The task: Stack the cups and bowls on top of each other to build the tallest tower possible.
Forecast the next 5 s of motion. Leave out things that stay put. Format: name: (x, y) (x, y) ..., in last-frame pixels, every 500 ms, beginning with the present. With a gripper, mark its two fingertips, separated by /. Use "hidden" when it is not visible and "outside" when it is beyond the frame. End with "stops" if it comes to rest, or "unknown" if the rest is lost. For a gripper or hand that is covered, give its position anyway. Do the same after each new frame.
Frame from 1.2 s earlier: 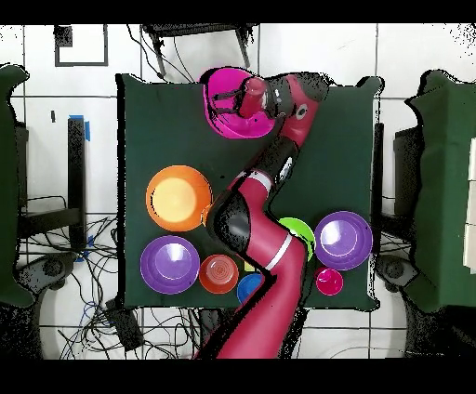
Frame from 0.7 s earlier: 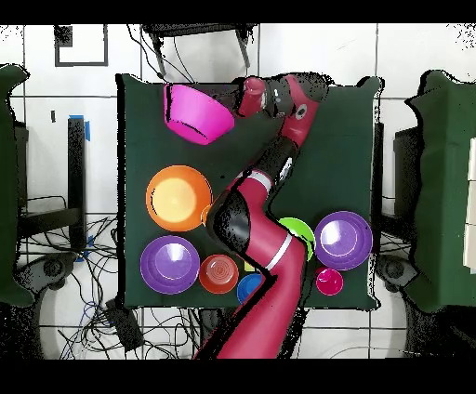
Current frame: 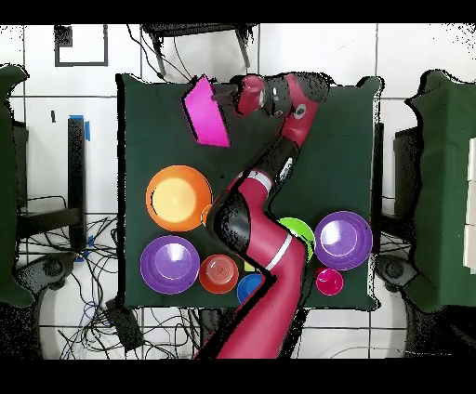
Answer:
large pink bowl: (207, 112) (191, 113) (195, 116) (192, 113) (189, 110) (188, 109) (190, 109) (191, 113) (198, 111) (203, 119) (203, 130)
gripper: (214, 95)/(213, 101) (213, 99)/(213, 99) (213, 98)/(213, 98) (215, 95)/(215, 95) (219, 100)/(219, 100) (205, 90)/(205, 90) (208, 91)/(208, 91) (208, 93)/(208, 93) (225, 97)/(225, 97) (236, 103)/(236, 103) (231, 110)/(231, 110)

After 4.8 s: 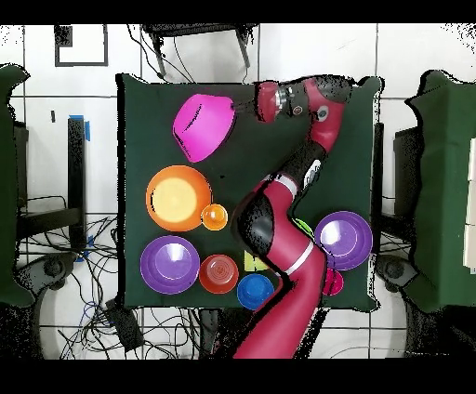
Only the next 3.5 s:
large pink bowl: (204, 127) (202, 134) (207, 136) (206, 136) (212, 127) stops
gripper: (234, 107)/(234, 107) (230, 112)/(230, 112) (228, 107)/(230, 119) (227, 105)/(229, 116) (232, 79)/(236, 89) (245, 58)/(251, 65) (249, 46)/(257, 52) (264, 22)/(276, 28)

